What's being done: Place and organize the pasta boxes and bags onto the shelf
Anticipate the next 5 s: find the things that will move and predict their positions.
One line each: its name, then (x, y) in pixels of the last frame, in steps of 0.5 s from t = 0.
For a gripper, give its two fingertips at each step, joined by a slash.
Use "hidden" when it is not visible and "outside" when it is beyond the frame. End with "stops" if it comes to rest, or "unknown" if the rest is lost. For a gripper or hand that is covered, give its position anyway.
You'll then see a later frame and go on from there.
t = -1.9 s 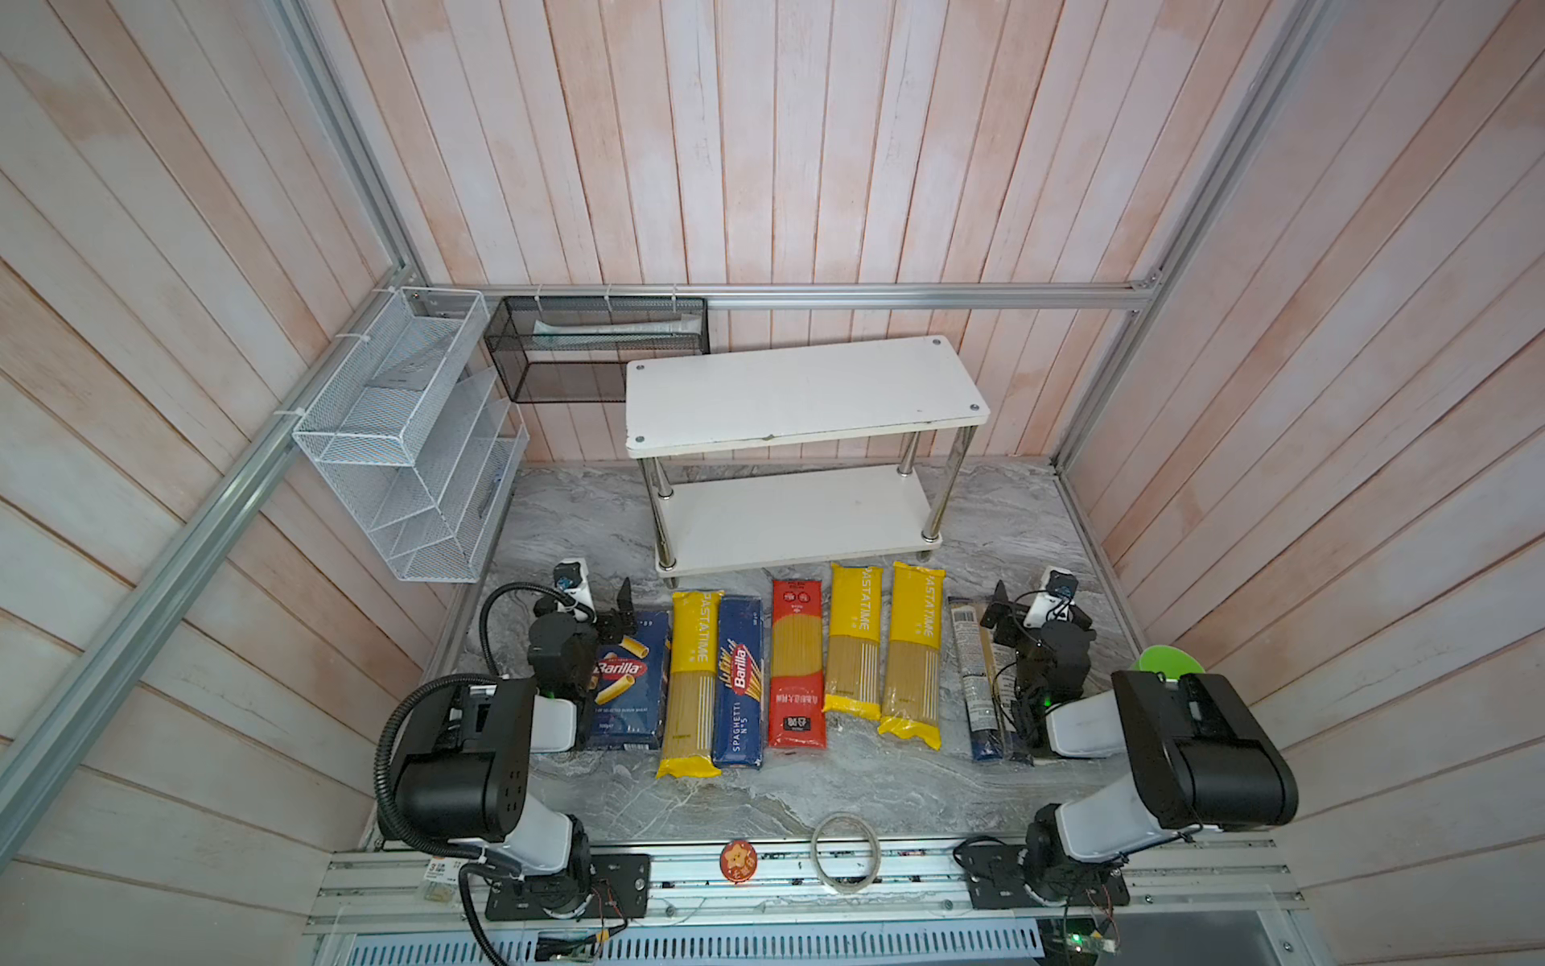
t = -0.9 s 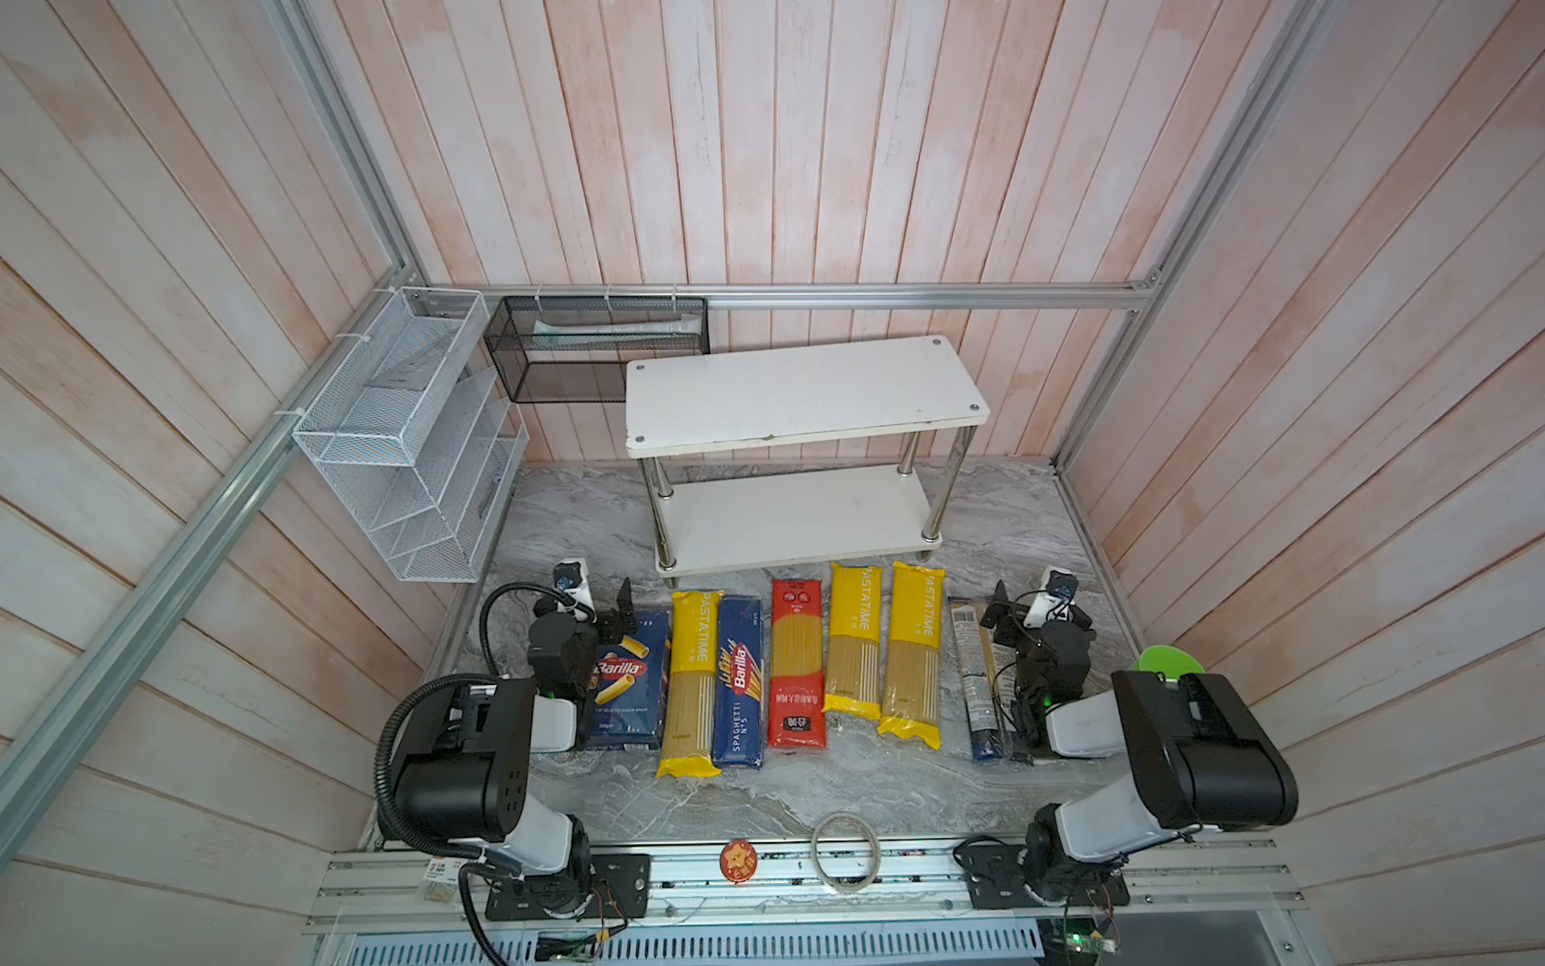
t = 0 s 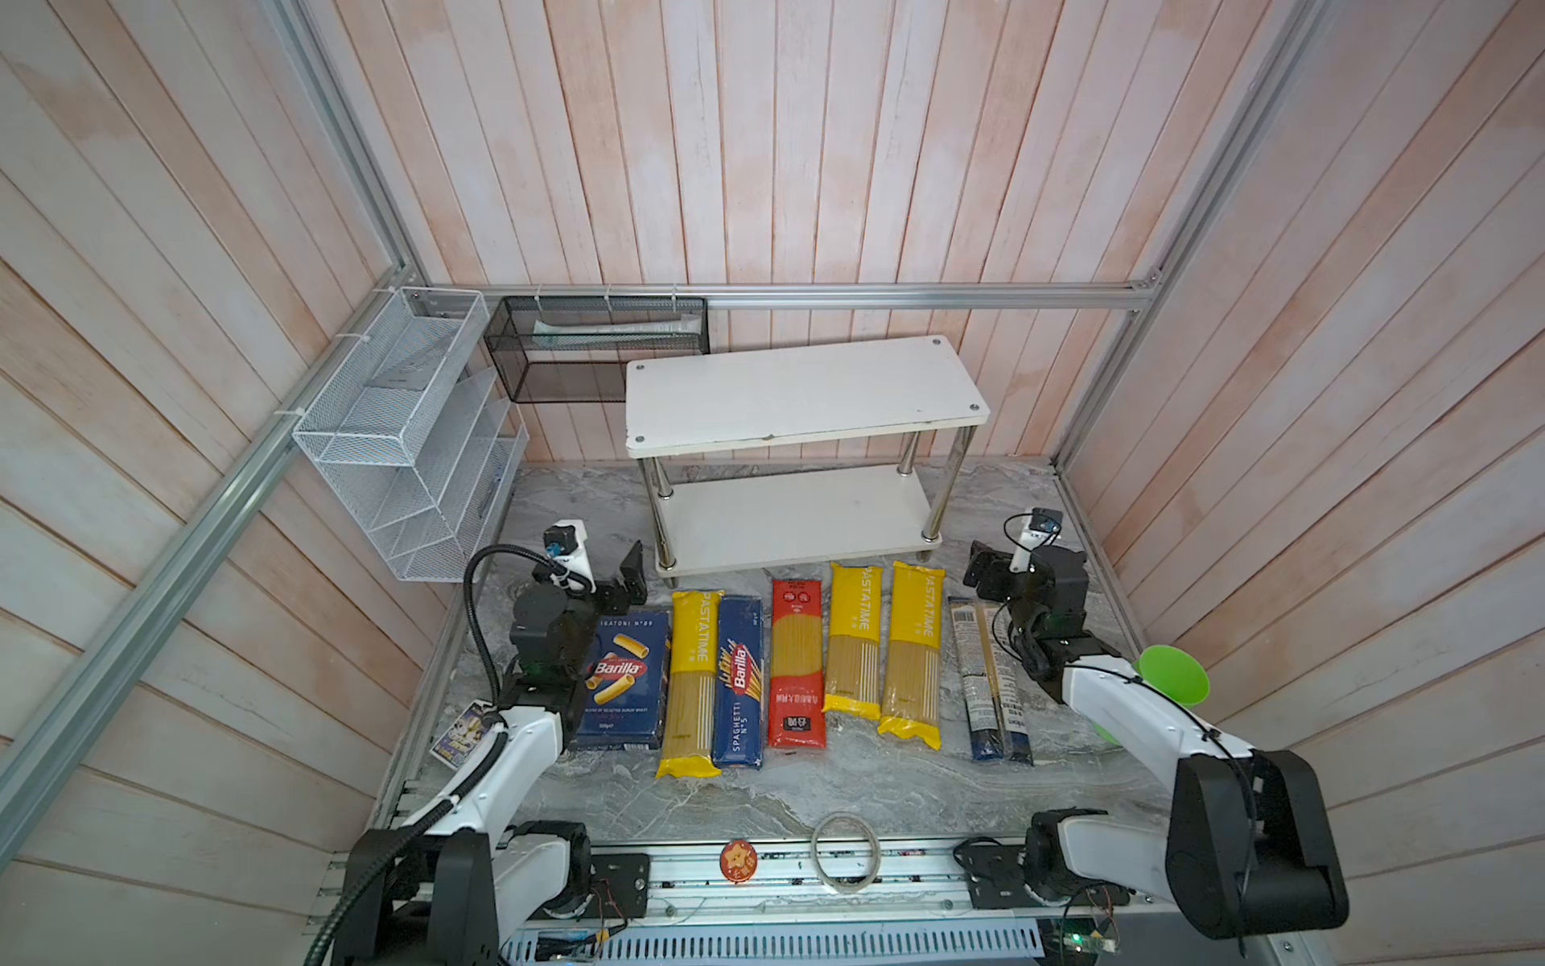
robot's left gripper: (579, 544)/(641, 545) (621, 586)/(678, 592) (631, 591)/(686, 601) stops
robot's right gripper: (974, 546)/(1027, 556) (928, 611)/(980, 621) (907, 641)/(960, 650) (896, 655)/(950, 663) (889, 651)/(943, 660) (886, 644)/(941, 652) (888, 646)/(940, 653) (896, 646)/(935, 652) (901, 646)/(923, 648) (898, 638)/(913, 640) (907, 650)/(920, 652)

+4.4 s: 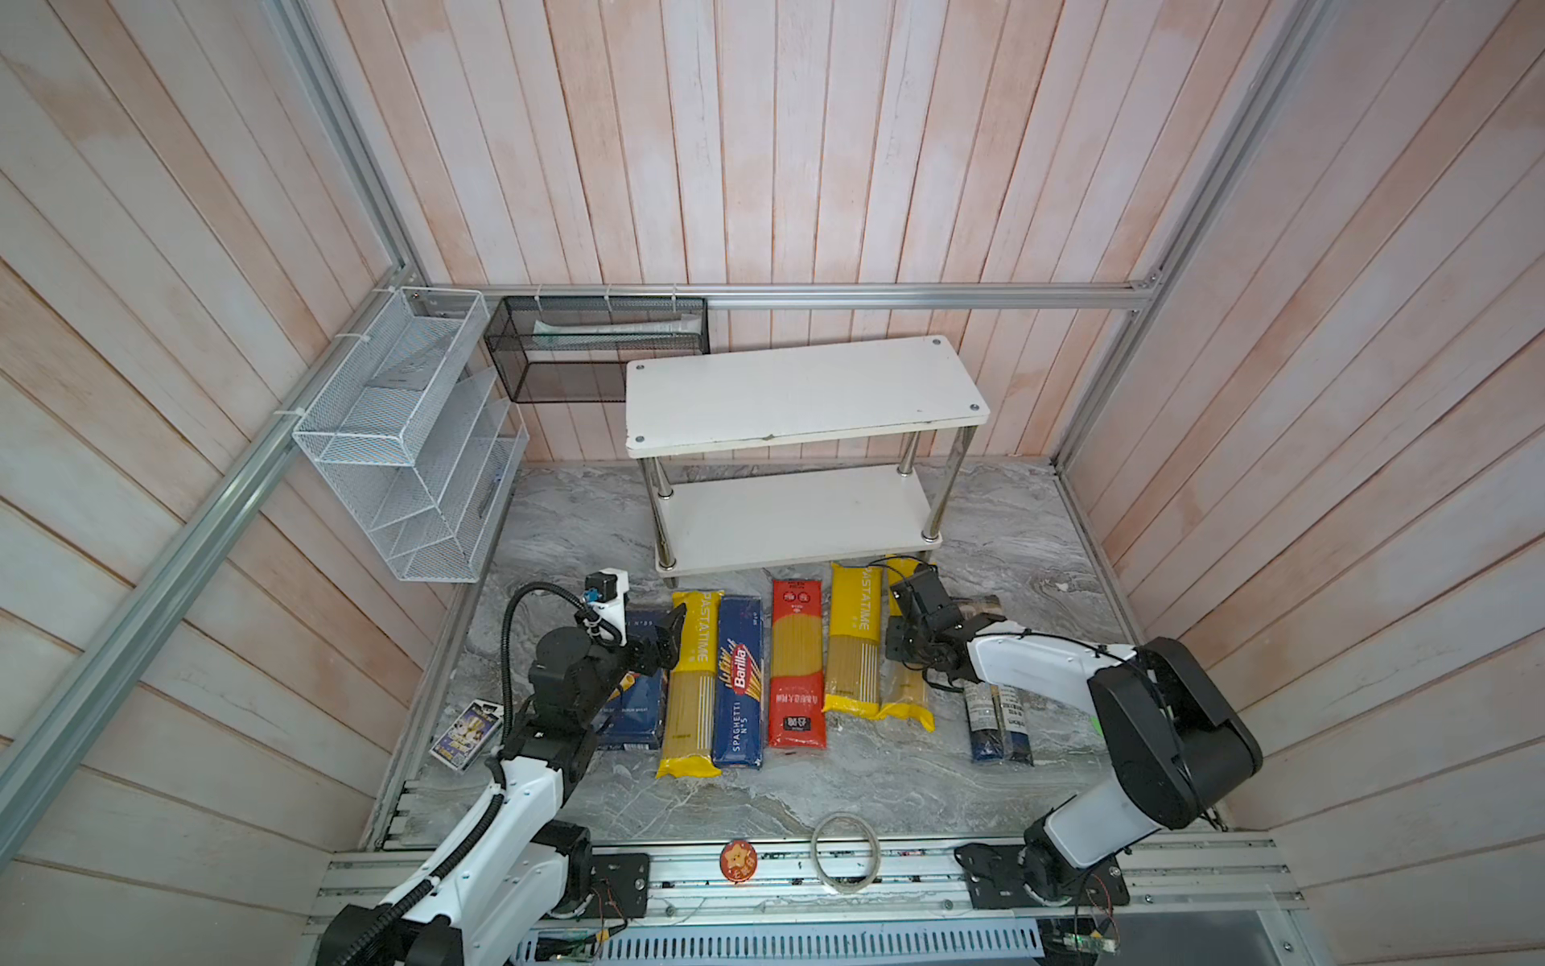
yellow spaghetti bag: (908, 645) (916, 649) (924, 652) (933, 646) (942, 625) (951, 604) (961, 579) (977, 543) (989, 495) (986, 454) (979, 429)
robot's right gripper: (898, 638)/(913, 640) (903, 649)/(917, 651) (916, 648)/(929, 649) (920, 641)/(933, 642) (921, 623)/(934, 624) (926, 605)/(939, 606) (950, 569)/(963, 571) (962, 540)/(975, 542) (975, 482)/(989, 483) (970, 451)/(984, 452) (968, 425)/(981, 426)

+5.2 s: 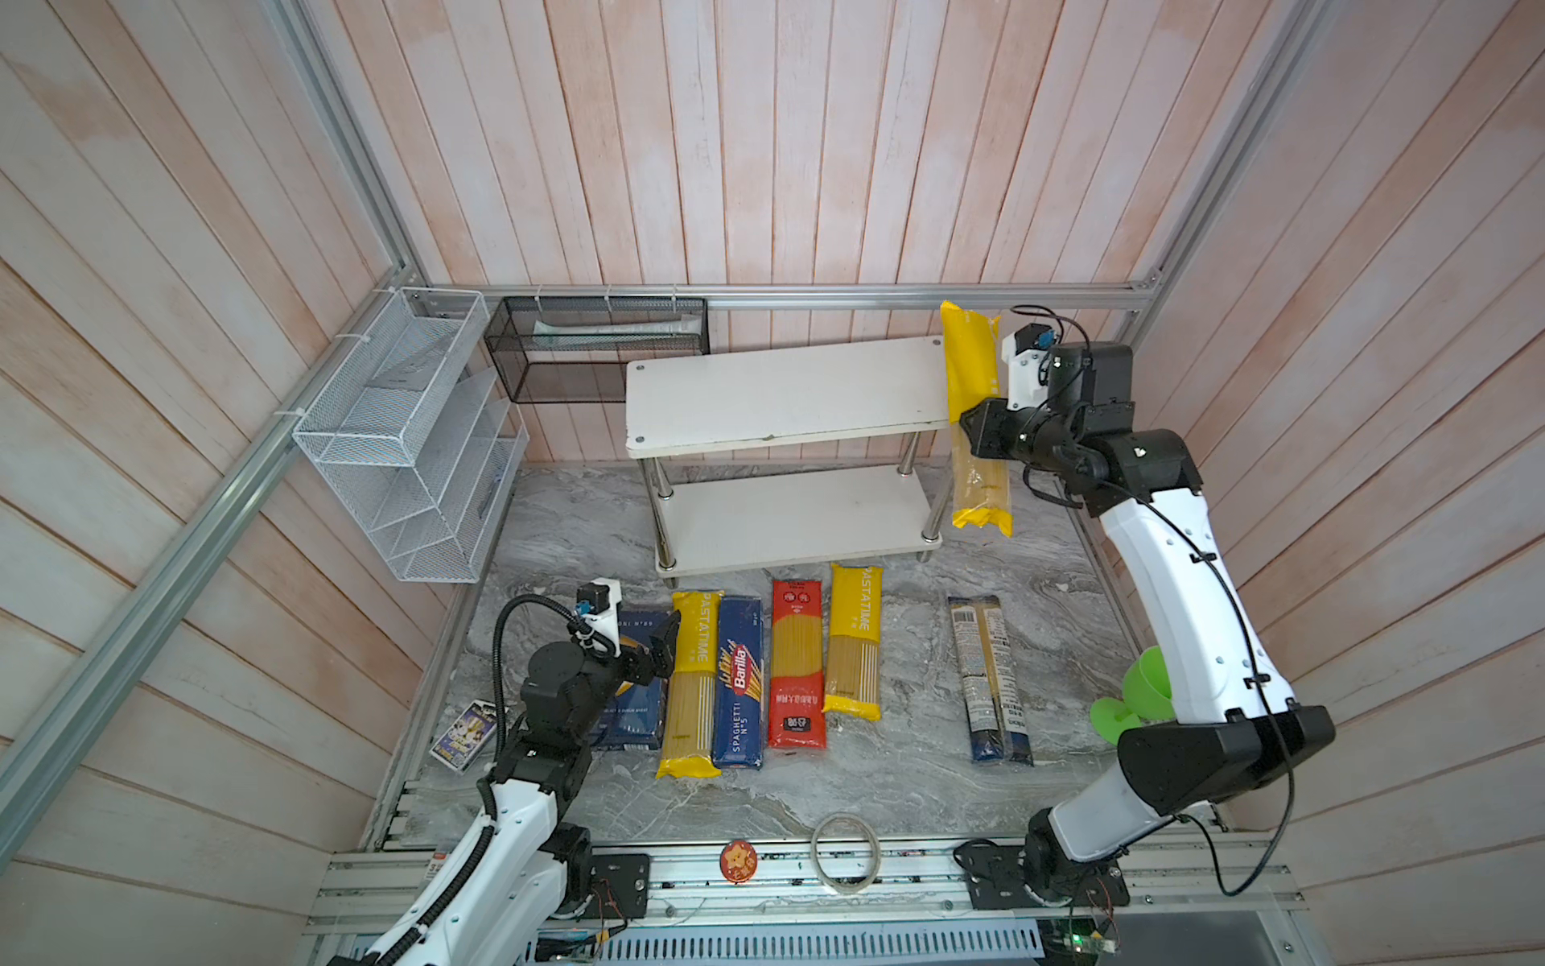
yellow spaghetti bag: (975, 418) (966, 374) (956, 367) (951, 357) (949, 352) (950, 350) (948, 355) (932, 379) stops
robot's right gripper: (962, 417)/(975, 418) (952, 373)/(965, 374) (943, 367)/(955, 368) (938, 356)/(950, 358) (935, 352)/(947, 353) (936, 351)/(948, 353) (935, 351)/(951, 353) (928, 346)/(950, 350) (915, 346)/(941, 349) (887, 366)/(917, 363) (847, 394)/(876, 389)

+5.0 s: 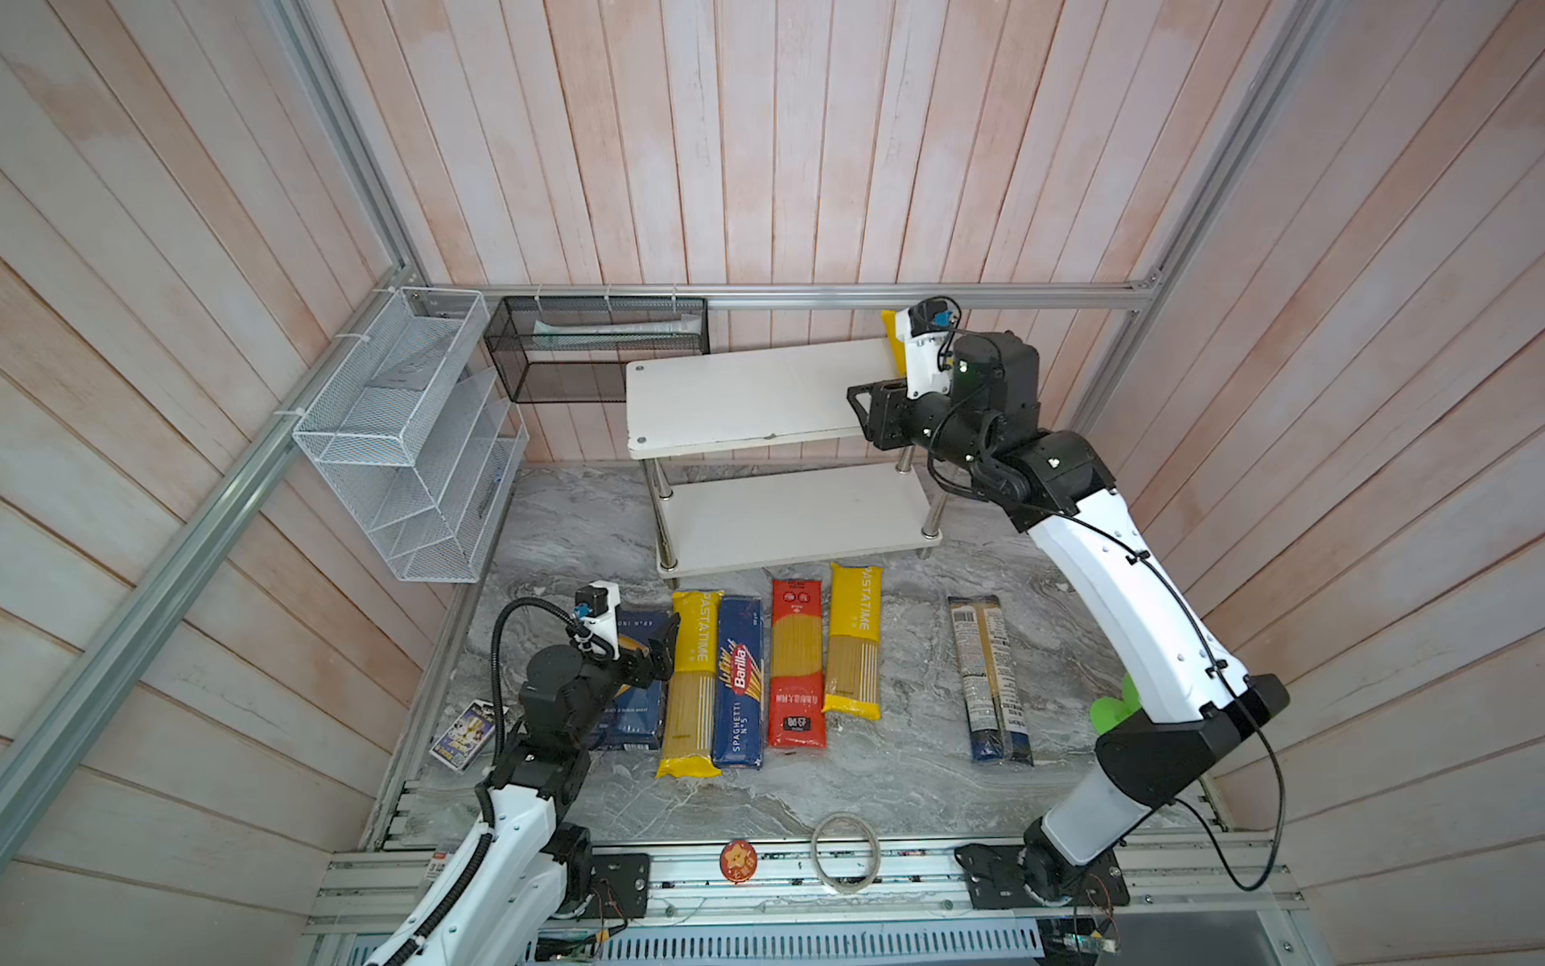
robot's right gripper: (847, 394)/(876, 389) (831, 398)/(862, 394) (857, 378)/(888, 378) (859, 406)/(890, 407) (879, 419)/(909, 421) (880, 417)/(911, 418) (843, 480)/(878, 470) (864, 598)/(901, 590) (854, 637)/(896, 639) (838, 647)/(885, 649) (829, 649)/(877, 650)

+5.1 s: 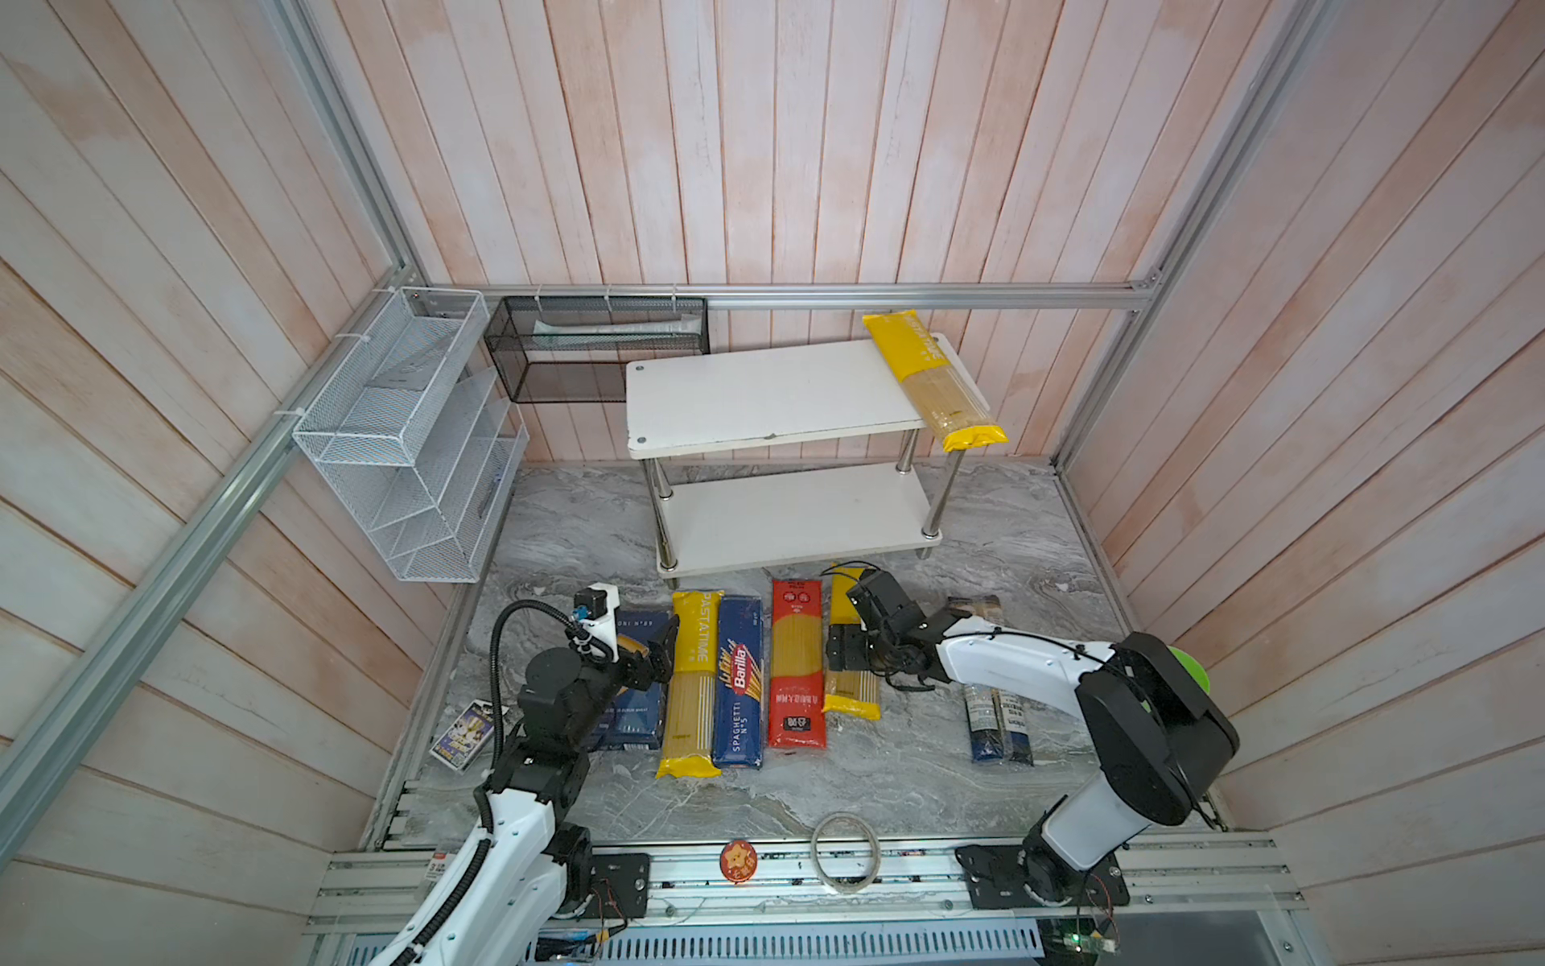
robot's left gripper: (620, 607)/(676, 619) (620, 607)/(676, 619) (619, 607)/(676, 618) (632, 624)/(683, 634) (637, 646)/(685, 659) stops
robot's right gripper: (830, 649)/(877, 650) (832, 649)/(879, 651) (859, 658)/(907, 663) (867, 646)/(921, 649) (856, 655)/(909, 651) (849, 657)/(902, 652) (843, 650)/(895, 645) (846, 649)/(894, 643) (852, 647)/(890, 643) (863, 649)/(887, 648) (865, 649)/(884, 648)

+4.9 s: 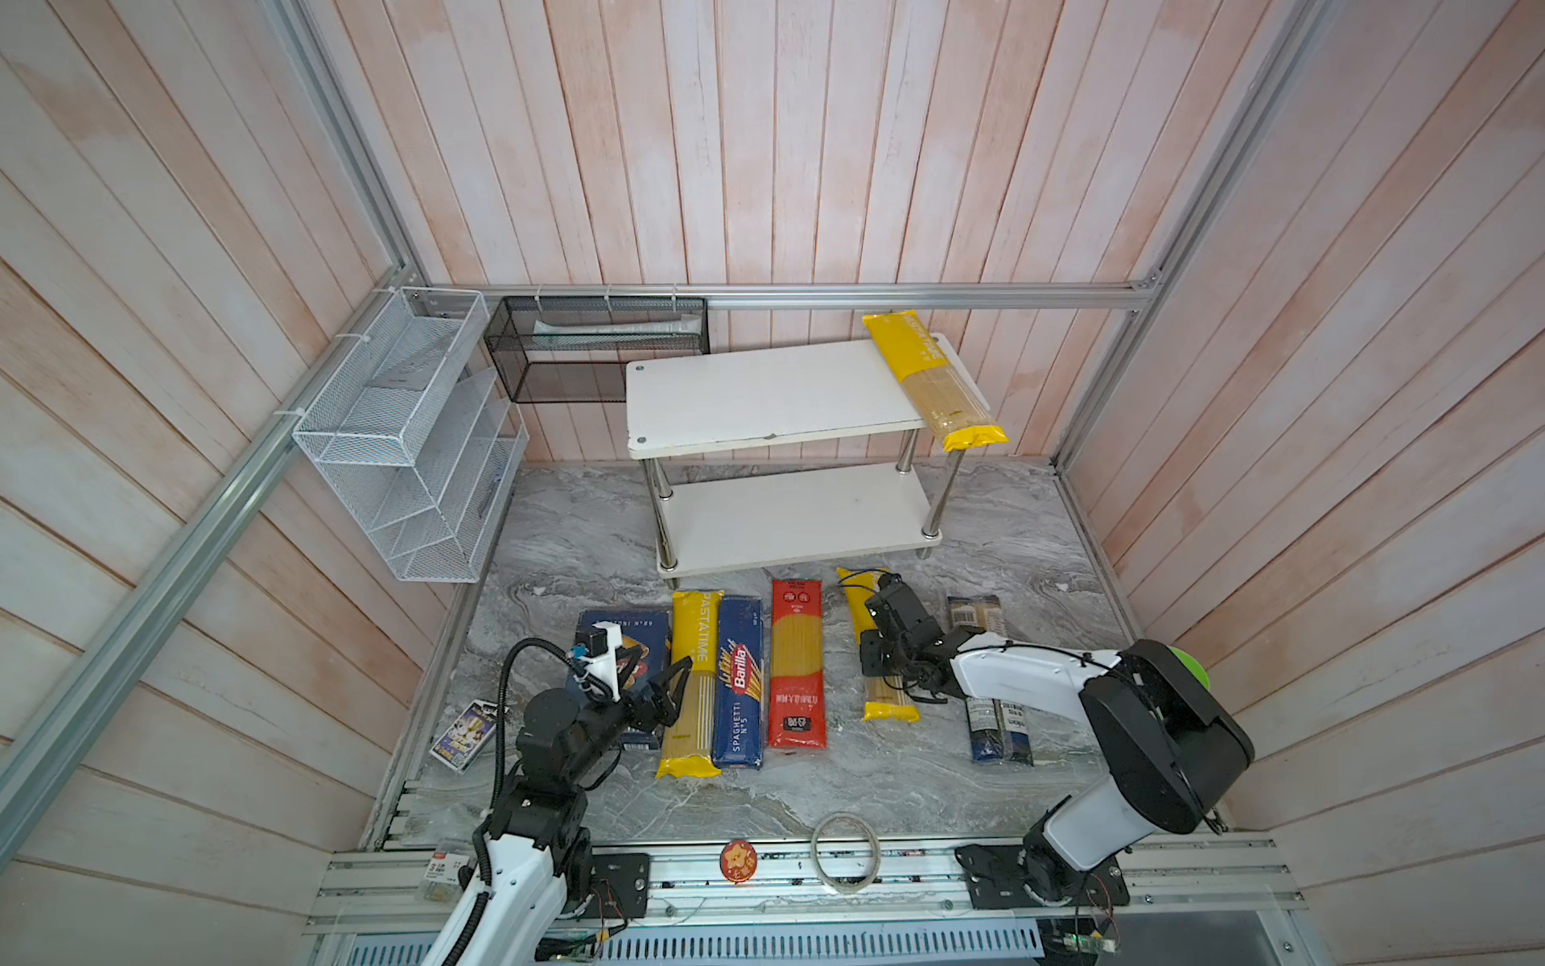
yellow spaghetti bag: (879, 645) (881, 650) (881, 650) (881, 633) (881, 616) (891, 596) (900, 576) (898, 540) (888, 490) (883, 424) (891, 375)
robot's right gripper: (865, 649)/(885, 648) (866, 655)/(883, 654) (869, 652)/(884, 651) (867, 646)/(881, 645) (872, 618)/(887, 615) (880, 601)/(896, 598) (890, 577)/(906, 574) (890, 544)/(906, 541) (871, 493)/(888, 490) (868, 429)/(885, 427) (884, 381)/(900, 380)

